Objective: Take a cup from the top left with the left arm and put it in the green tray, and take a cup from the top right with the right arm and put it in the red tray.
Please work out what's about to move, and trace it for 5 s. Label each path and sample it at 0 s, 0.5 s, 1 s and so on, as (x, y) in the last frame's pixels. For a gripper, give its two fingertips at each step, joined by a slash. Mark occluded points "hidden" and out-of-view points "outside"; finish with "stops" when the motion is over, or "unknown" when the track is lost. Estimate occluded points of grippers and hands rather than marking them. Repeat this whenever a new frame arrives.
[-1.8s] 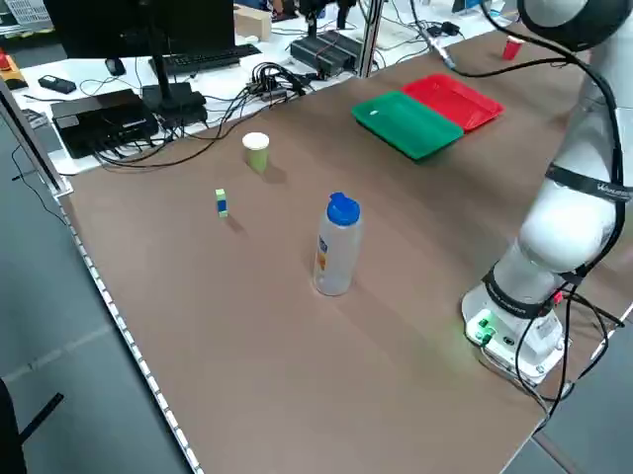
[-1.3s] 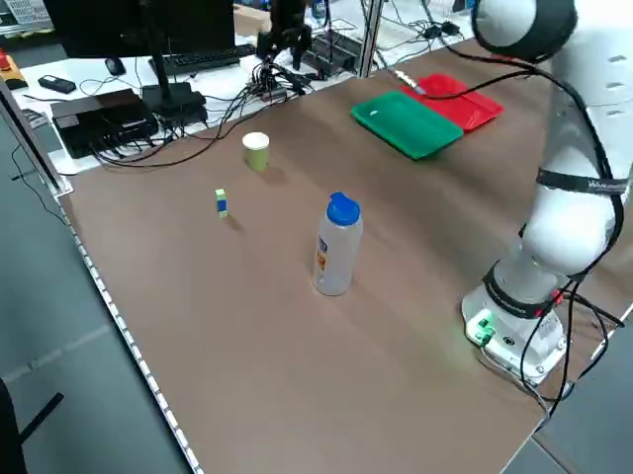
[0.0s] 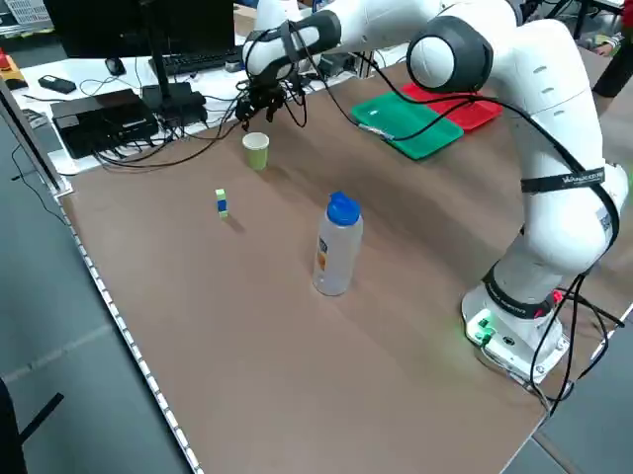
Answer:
green paper cup: (256, 151) (256, 151) (257, 150) (258, 147) (278, 136) (326, 110) (374, 85) (387, 99) (399, 114) (405, 119) (405, 119)
left gripper: (245, 129)/(270, 121) (250, 138)/(271, 130) (255, 141)/(271, 135) (262, 140)/(270, 137) (284, 129)/(287, 128) (330, 103)/(333, 103) (376, 77)/(379, 77) (388, 91)/(392, 91) (401, 106)/(404, 106) (405, 100)/(418, 96) (405, 81)/(432, 70)

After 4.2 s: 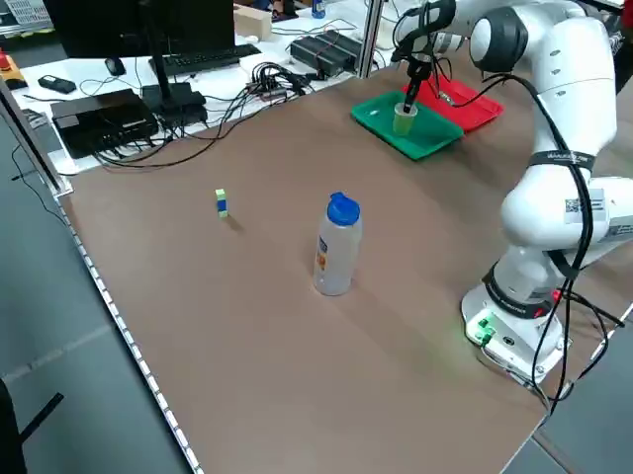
red paper cup: hidden hidden (477, 66) (472, 72) (467, 77) (460, 83) (454, 88) (451, 92) stops
left gripper: (405, 112)/(409, 112) (405, 92)/(424, 86) (401, 74)/(430, 63) (379, 60)/(404, 49) (357, 45)/(377, 36) (348, 22)/(371, 14) (347, 14)/(373, 6) (347, 17)/(376, 9) (341, 22)/(371, 13) stops
right gripper: outside outside (474, 59)/(477, 60) (468, 64)/(471, 65) (463, 69)/(466, 70) (457, 75)/(460, 76) (451, 81)/(454, 82) (448, 85)/(452, 86) (445, 85)/(454, 85) (454, 69)/(468, 65) outside

